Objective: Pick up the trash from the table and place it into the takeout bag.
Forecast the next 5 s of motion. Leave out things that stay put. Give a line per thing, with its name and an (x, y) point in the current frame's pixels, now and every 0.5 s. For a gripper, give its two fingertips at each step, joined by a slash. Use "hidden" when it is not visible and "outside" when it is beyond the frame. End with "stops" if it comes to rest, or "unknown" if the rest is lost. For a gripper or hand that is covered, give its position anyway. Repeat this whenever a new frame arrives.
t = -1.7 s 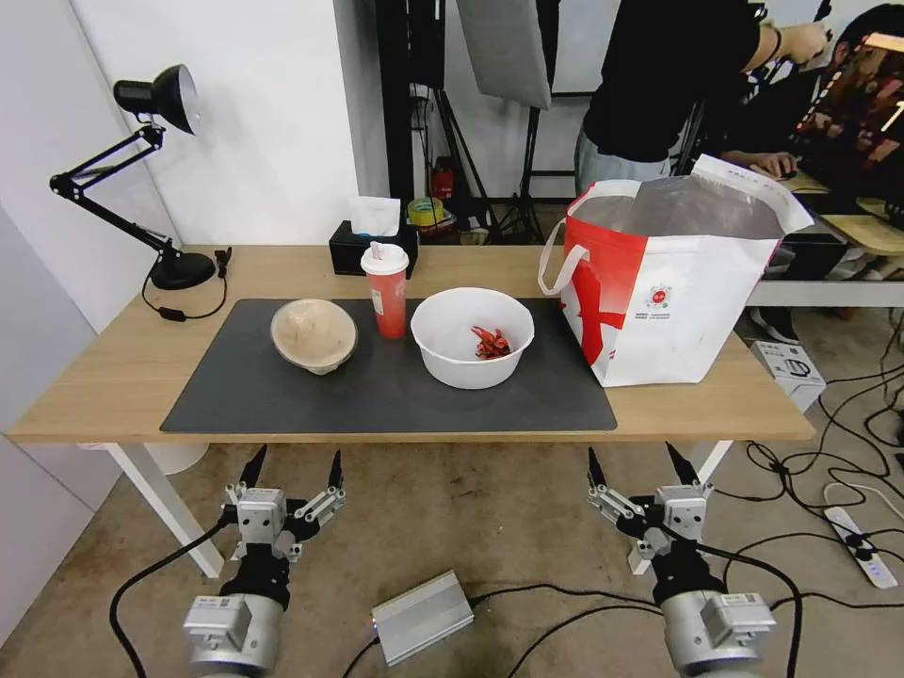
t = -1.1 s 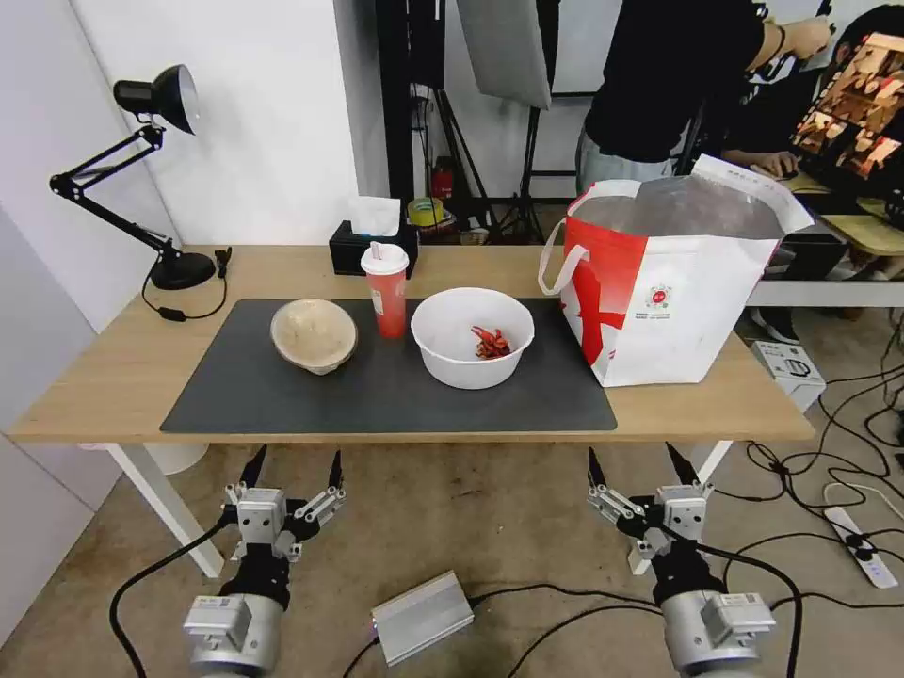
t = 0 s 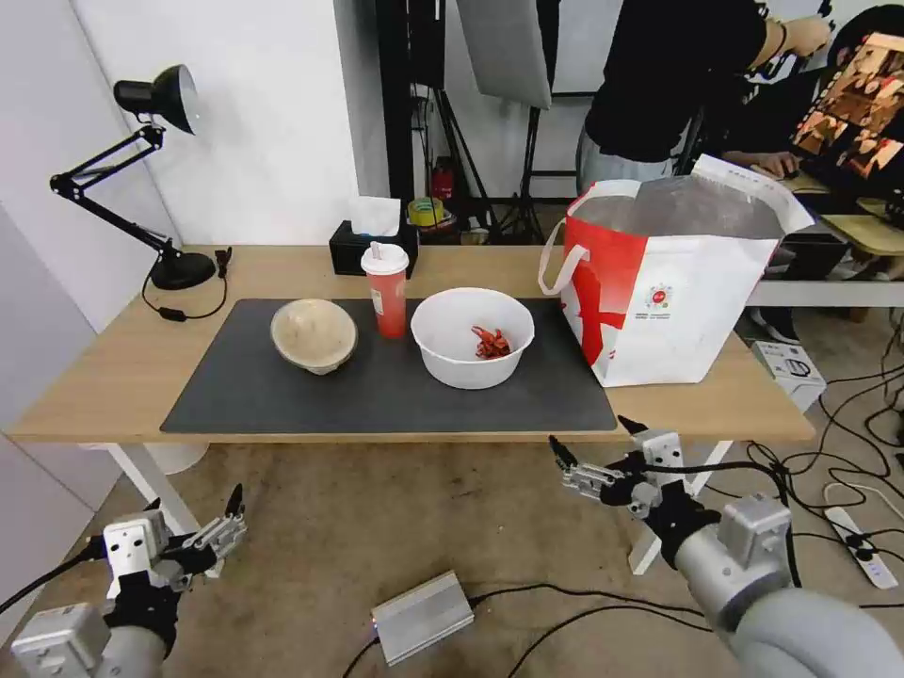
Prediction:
robot's left gripper: (155, 506)/(240, 488) (161, 489)/(244, 472) (162, 475)/(244, 457) (169, 463)/(250, 445) (174, 452)/(254, 435) (178, 453)/(256, 436) (189, 454)/(266, 437) (192, 450)/(268, 434) (193, 449)/(269, 434) (199, 455)/(275, 439) (205, 455)/(281, 439)
robot's right gripper: (622, 419)/(553, 439) (605, 438)/(541, 466) (598, 433)/(534, 460) (587, 382)/(524, 411) (571, 345)/(513, 380) (531, 314)/(479, 357) (500, 302)/(454, 348) (480, 298)/(438, 345) (475, 315)/(435, 359) (483, 320)/(446, 362) (488, 303)/(454, 345)

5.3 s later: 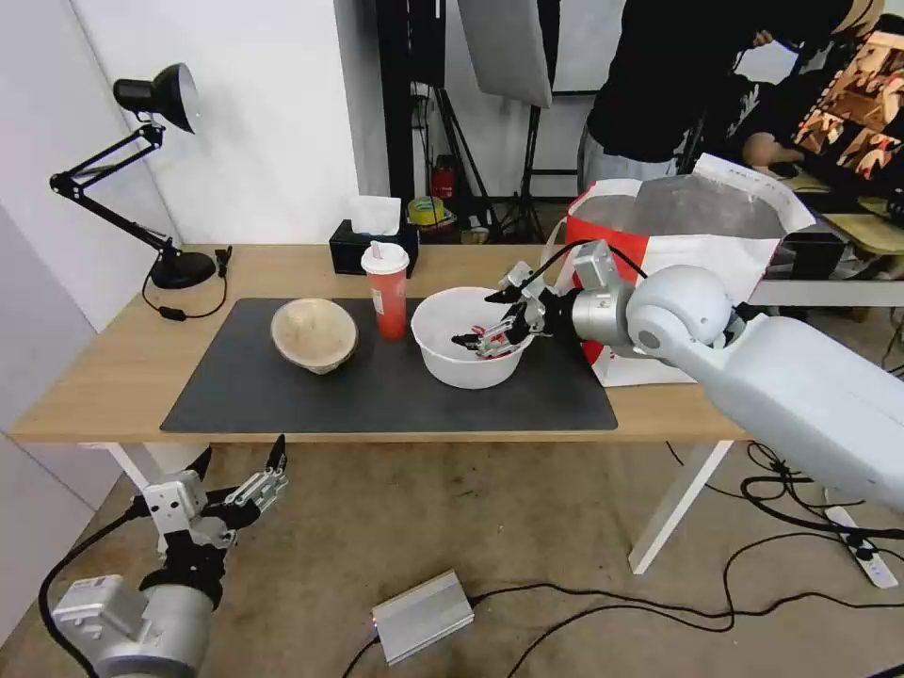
robot's left gripper: (207, 454)/(283, 439) (214, 455)/(289, 440) (211, 458)/(286, 441) (218, 459)/(292, 442) (219, 460)/(292, 443) (222, 460)/(295, 443) (226, 459)/(298, 442) (228, 458)/(300, 442) (233, 460)/(304, 444) stops
robot's right gripper: (488, 299)/(455, 340) (486, 294)/(454, 334) (481, 312)/(451, 353) (468, 327)/(442, 371) (464, 332)/(439, 376) (463, 330)/(439, 375) (463, 328)/(439, 372) (464, 332)/(442, 376) (468, 337)/(446, 381) stops

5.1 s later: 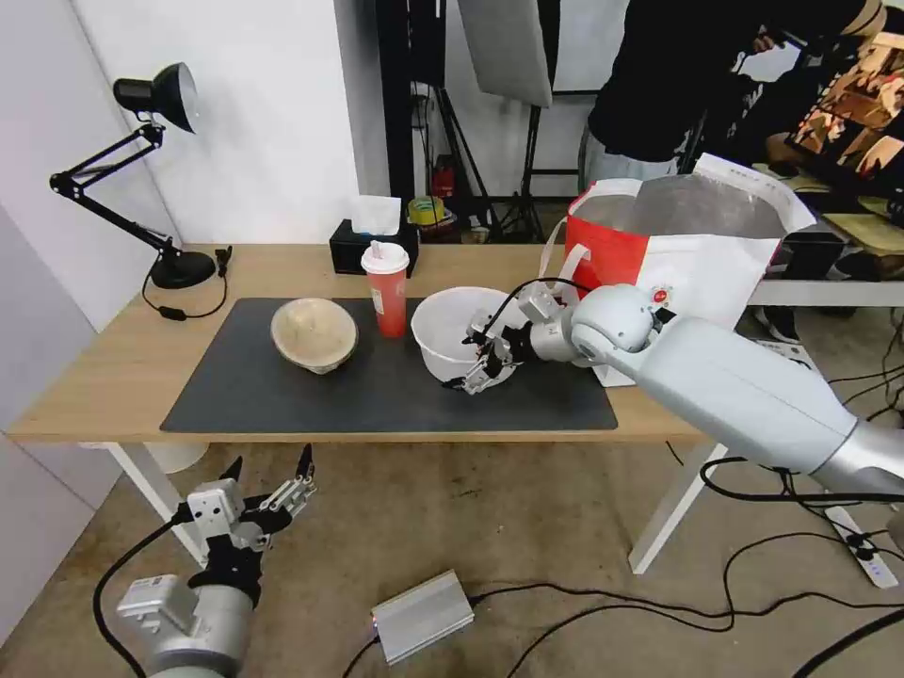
white plastic bowl with food scraps: (472, 338) (472, 338) (472, 338) (474, 339) (473, 339) (481, 337) (487, 329) (484, 313) (475, 294) (474, 277) (473, 261)
robot's right gripper: (466, 342)/(445, 385) (458, 350)/(443, 380) (452, 365)/(449, 371) (448, 369)/(448, 369) (447, 366)/(447, 367) (451, 360)/(451, 360) (455, 349)/(455, 349) (453, 332)/(452, 332) (439, 314)/(438, 314) (427, 302)/(427, 302) (423, 287)/(423, 287)

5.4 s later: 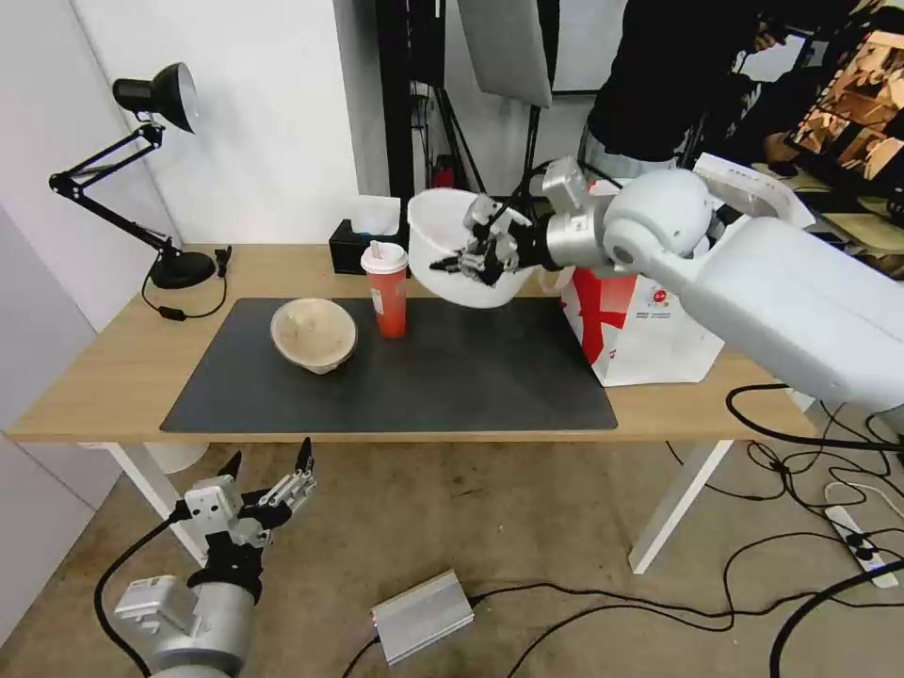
white plastic bowl with food scraps: (472, 247) (481, 220) (490, 192) (507, 185) (537, 179) (565, 167) (581, 149) (598, 139) (613, 151) (629, 168) (632, 187)
robot's right gripper: (434, 265)/(434, 265) (444, 227)/(443, 227) (446, 205)/(446, 205) (465, 196)/(465, 196) (500, 190)/(500, 190) (523, 178)/(523, 178) (540, 144)/(540, 144) (553, 139)/(552, 139) (565, 151)/(565, 151) (585, 165)/(585, 165) (590, 200)/(590, 200)

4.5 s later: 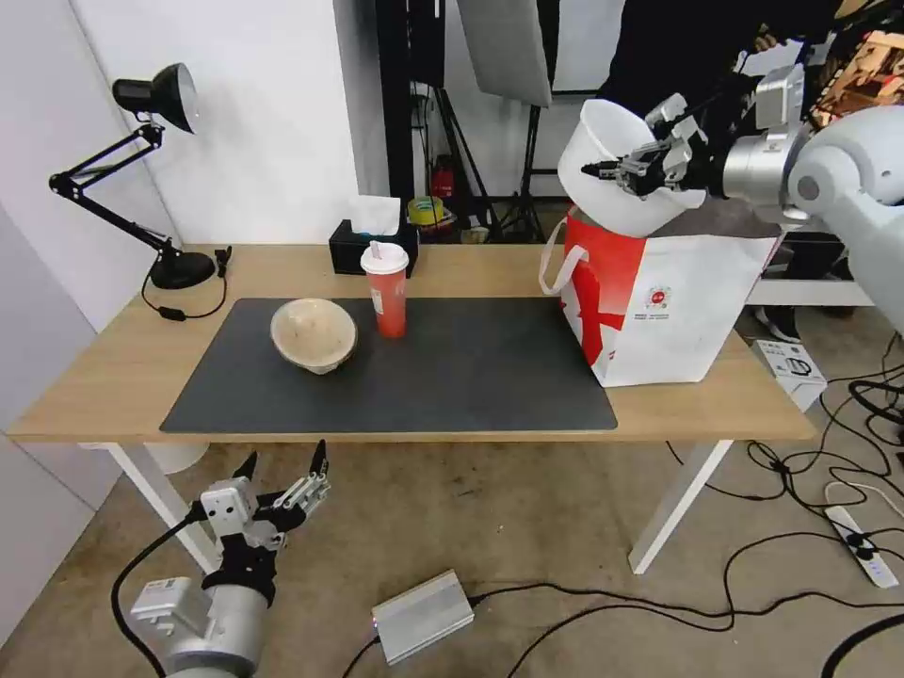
white plastic bowl with food scraps: (629, 168) (632, 187) (636, 206) (634, 212) (631, 211) hidden hidden hidden hidden hidden hidden
robot's right gripper: (585, 165)/(585, 165) (590, 200)/(590, 200) (596, 210)/(596, 210) (597, 217)/(597, 217) (593, 217)/(593, 217) (600, 210)/(595, 212) (619, 201)/(592, 215) (630, 196)/(589, 217) (626, 162)/(579, 184) (623, 143)/(566, 159) (626, 156)/(562, 167)

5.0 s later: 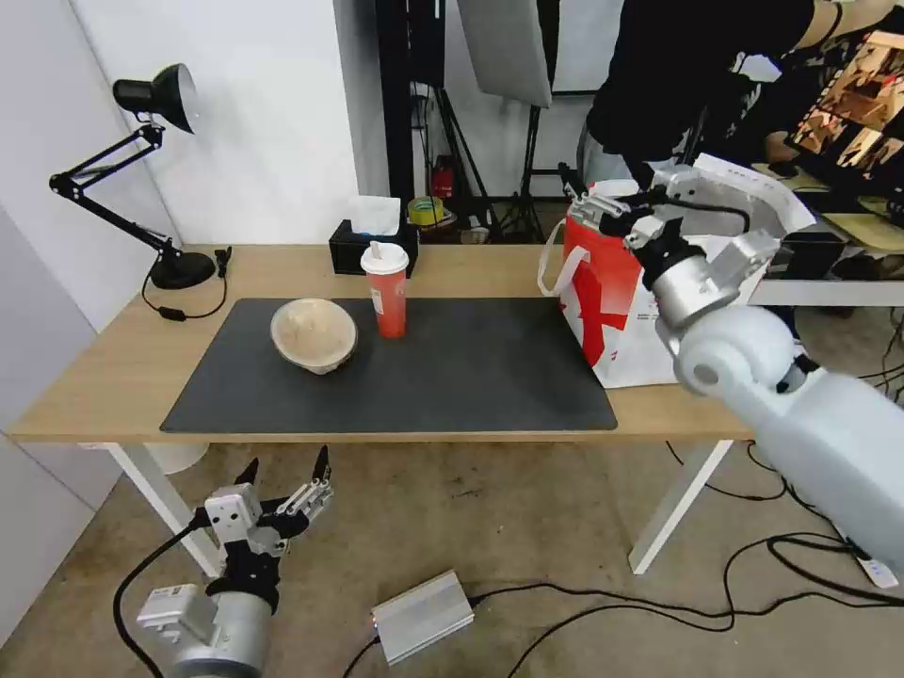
robot's left gripper: (254, 465)/(326, 450) (252, 465)/(324, 449) (247, 461)/(320, 447) (251, 461)/(323, 447) (249, 459)/(322, 446) (249, 461)/(323, 447) (244, 459)/(319, 447) (245, 459)/(319, 447) (242, 461)/(317, 448) (238, 455)/(314, 444) (236, 454)/(313, 443)
robot's right gripper: (626, 156)/(562, 167) (635, 205)/(568, 212) (641, 277)/(574, 280) (644, 309)/(578, 311) (643, 356)/(578, 360) (632, 398)/(567, 404) (624, 424)/(561, 430) (628, 438)/(565, 442) (634, 444)/(570, 445) stops

